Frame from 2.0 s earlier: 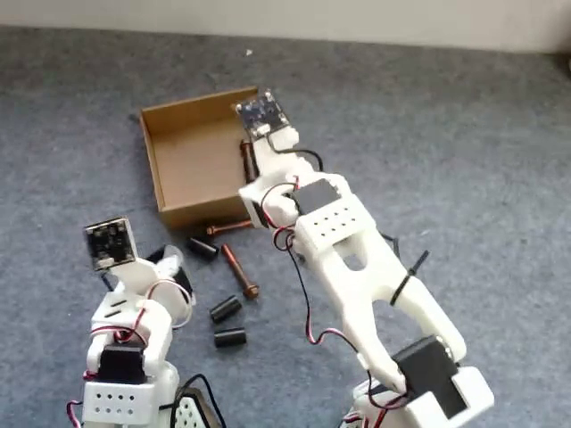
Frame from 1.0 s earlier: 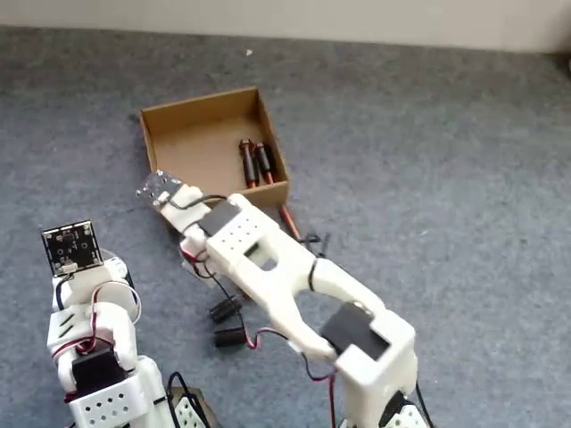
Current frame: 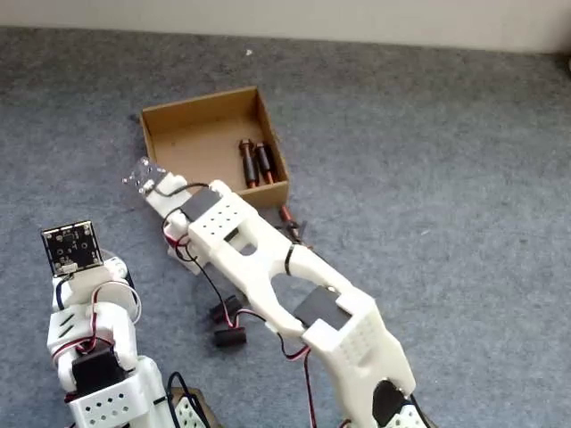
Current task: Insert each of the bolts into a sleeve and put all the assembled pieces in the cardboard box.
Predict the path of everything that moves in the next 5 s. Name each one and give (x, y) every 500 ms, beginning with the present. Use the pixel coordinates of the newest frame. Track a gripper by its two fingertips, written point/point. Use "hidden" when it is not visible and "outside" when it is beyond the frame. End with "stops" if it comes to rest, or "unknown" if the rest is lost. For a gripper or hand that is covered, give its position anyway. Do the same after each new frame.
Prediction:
left gripper: (100, 262)/(112, 260) (100, 262)/(112, 260) (100, 262)/(112, 260) (100, 262)/(112, 260) (100, 262)/(112, 260) (100, 262)/(112, 260) (100, 262)/(112, 260) (105, 262)/(118, 260) (111, 262)/(124, 260) (124, 261)/(136, 262) (163, 256)/(171, 269)
right gripper: (196, 253)/(210, 238) (198, 253)/(209, 240) (222, 232)/(234, 220) (265, 262)/(278, 251) (276, 279)/(289, 268) (277, 281)/(290, 270) (277, 281)/(290, 270) (293, 273)/(307, 263) (313, 262)/(328, 255) (333, 253)/(348, 247) (350, 246)/(366, 242)

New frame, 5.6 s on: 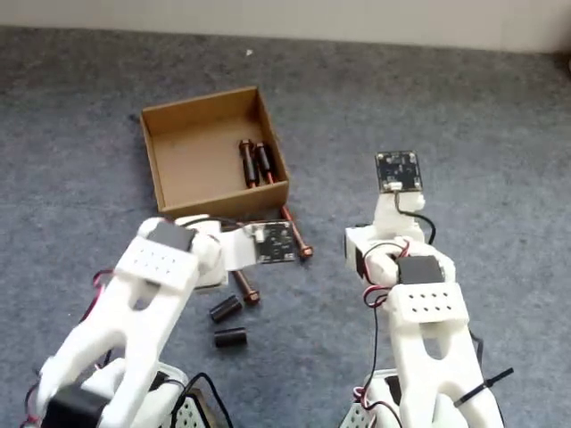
black sleeve: hidden hidden hidden hidden hidden hidden (317, 238) (307, 235) (306, 233) (305, 234) (311, 232)
copper bolt: (241, 276) (241, 276) (248, 274) hidden hidden hidden (252, 166) (294, 191) (293, 194) (297, 200) (309, 218)
left gripper: (211, 250)/(212, 278) (237, 258)/(230, 283) (251, 269)/(244, 278) (242, 236)/(244, 246) (242, 209)/(249, 216) (243, 186)/(255, 188) (245, 162)/(261, 160) (286, 185)/(302, 187) (285, 187)/(302, 190) (290, 193)/(306, 196) (295, 207)/(314, 215)
right gripper: (371, 238)/(387, 236) (383, 233)/(399, 233) (385, 232)/(401, 232) (385, 232)/(401, 232) (362, 234)/(380, 231) (333, 237)/(353, 231) (303, 240)/(326, 230) (295, 239)/(315, 226) (294, 237)/(314, 224) (294, 239)/(313, 226) (301, 235)/(322, 224)

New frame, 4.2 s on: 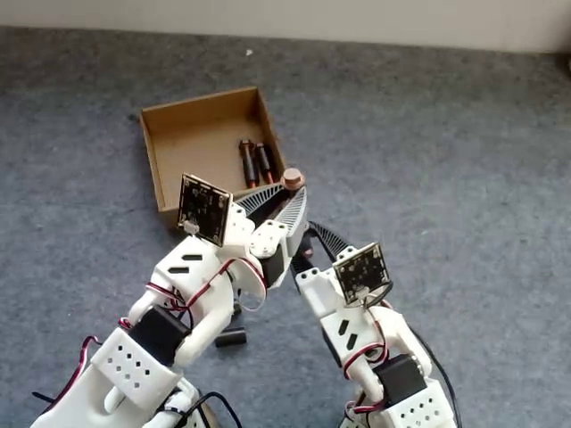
black sleeve: (304, 234) (306, 235) (315, 230) (318, 229) (321, 227) (325, 226) (299, 175) (280, 159) (266, 166) (252, 173) (244, 178)
copper bolt: (293, 193) (300, 205) (315, 226) (319, 226) (322, 226) (326, 226) (300, 176) (281, 159) (267, 165) (252, 171) (243, 175)
copper bolt with black sleeve: (249, 164) (249, 164) (249, 164) (249, 164) (249, 164) (249, 164) (249, 164) (244, 165) (236, 167) (228, 169) (203, 178)
left gripper: (285, 186)/(302, 189) (293, 198)/(309, 201) (297, 213)/(317, 225) (244, 219)/(264, 226) (190, 225)/(212, 228) (137, 231)/(160, 229) (137, 231)/(160, 229) (137, 231)/(160, 229) (137, 231)/(160, 229) (137, 231)/(160, 229) (108, 239)/(132, 233)
right gripper: (293, 238)/(312, 225) (294, 239)/(314, 226) (306, 233)/(327, 223) (309, 229)/(330, 221) (311, 226)/(334, 218) (314, 222)/(337, 216) (287, 171)/(312, 165) (271, 147)/(297, 141) (264, 142)/(290, 136) (257, 137)/(283, 131) (246, 201)/(271, 186)

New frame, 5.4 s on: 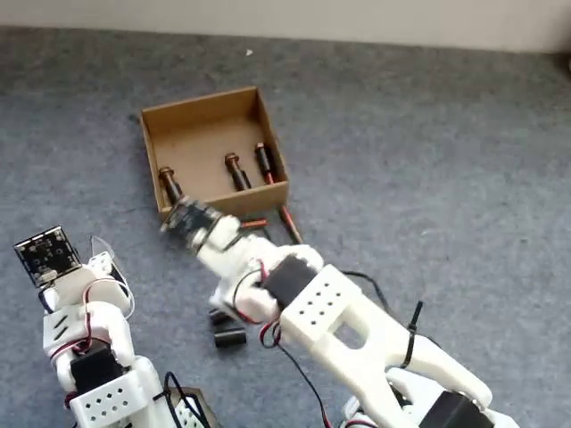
black sleeve: (225, 312) hidden hidden hidden (309, 236) (377, 207) (411, 199) (431, 199) stops
left gripper: (70, 250)/(95, 238) (65, 251)/(90, 240) (65, 251)/(90, 240) (65, 251)/(90, 240) (70, 249)/(95, 238) (133, 242)/(158, 242) (189, 235)/(202, 251) (249, 218)/(249, 246) (284, 216)/(276, 242) (298, 221)/(288, 244) (301, 228)/(292, 239)
right gripper: (236, 290)/(260, 262) (219, 322)/(233, 296) (219, 319)/(230, 297) (233, 285)/(245, 269) (289, 250)/(307, 239) (366, 212)/(387, 212) (400, 202)/(420, 207) (418, 201)/(439, 210) stops

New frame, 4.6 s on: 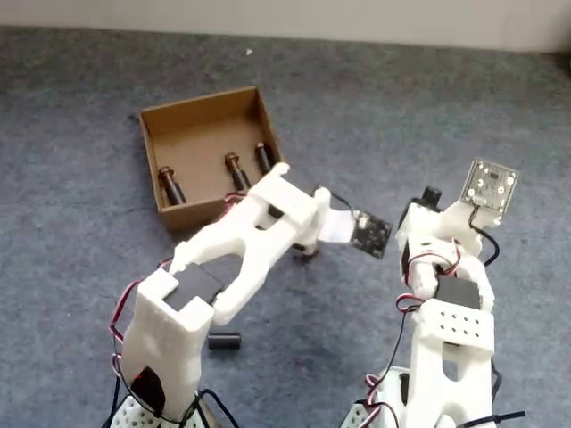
black sleeve: (430, 199) (434, 200) (434, 200) (387, 211) (327, 226) (289, 236) (290, 237) (297, 237) (303, 236) (311, 234) (322, 231)
copper bolt: (296, 233) hidden hidden hidden hidden (244, 168) (274, 179) (289, 189) (296, 201) (307, 213) (321, 225)
left gripper: (300, 223)/(290, 244) (301, 229)/(293, 238) (268, 191)/(272, 199) (245, 175)/(255, 180) (225, 165)/(239, 166) (236, 163)/(252, 163) (266, 172)/(283, 174) (281, 182)/(298, 185) (289, 193)/(305, 197) (270, 208)/(287, 213) (234, 224)/(254, 230)
right gripper: (418, 201)/(438, 210) (422, 201)/(443, 210) (422, 201)/(443, 210) (375, 214)/(396, 217) (316, 231)/(337, 225) (278, 242)/(300, 231) (278, 243)/(300, 232) (286, 242)/(305, 230) (293, 242)/(311, 229) (300, 238)/(320, 228) (310, 232)/(332, 225)

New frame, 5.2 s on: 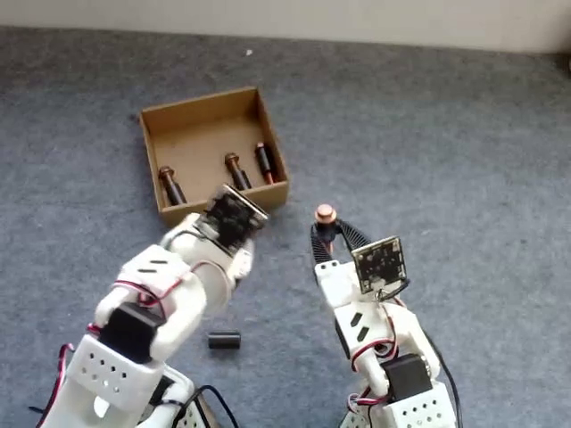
black sleeve: (240, 180) (240, 180) (240, 180) (240, 180) (240, 180) (235, 185) (226, 194) stops
copper bolt: (238, 177) (238, 177) (238, 177) (238, 177) (238, 177) (231, 183) (218, 194) stops
black sleeve: (326, 229) (326, 229) (324, 226) (292, 195) (254, 169) (246, 168) (253, 177) stops
copper bolt: (327, 229) (327, 229) (325, 226) (294, 197) (255, 170) (246, 168) (252, 178) stops
left gripper: (219, 230)/(240, 236) (173, 224)/(186, 226) (159, 237)/(170, 238) (145, 238)/(157, 238) (145, 239)/(157, 239) (137, 239)/(150, 238) (125, 239)/(137, 237) (120, 240)/(132, 237) (117, 240)/(129, 238) (96, 243)/(108, 240) (67, 247)/(79, 243)
right gripper: (314, 229)/(337, 224) (314, 229)/(337, 224) (312, 225)/(336, 220) (279, 197)/(305, 189) (241, 172)/(265, 163) (237, 172)/(260, 163) (249, 185)/(273, 173) (240, 243)/(260, 226) (225, 311)/(240, 288) (217, 352)/(228, 326) (217, 352)/(228, 327)

